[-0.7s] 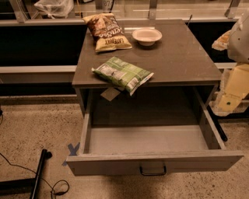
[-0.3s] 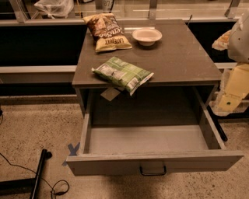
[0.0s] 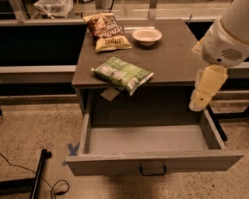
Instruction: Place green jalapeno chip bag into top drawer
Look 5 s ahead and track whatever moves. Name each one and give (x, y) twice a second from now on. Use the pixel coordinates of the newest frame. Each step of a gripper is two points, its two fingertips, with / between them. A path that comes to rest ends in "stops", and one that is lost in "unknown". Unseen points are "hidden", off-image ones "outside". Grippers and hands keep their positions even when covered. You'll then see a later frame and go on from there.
green jalapeno chip bag: (123, 75) (123, 75) (123, 75) (123, 75) (122, 74) (124, 73) (132, 74) (145, 80) (150, 103) (146, 120) (144, 130)
robot gripper with yellow fingers: (195, 108)/(193, 51) (161, 97)/(161, 47) (141, 94)/(140, 49) (128, 92)/(128, 57) (125, 86)/(125, 68) (128, 79)/(129, 72) (141, 73)/(140, 67) (157, 75)/(156, 71) (163, 98)/(162, 94) (158, 115)/(157, 111) (154, 122)/(153, 115)

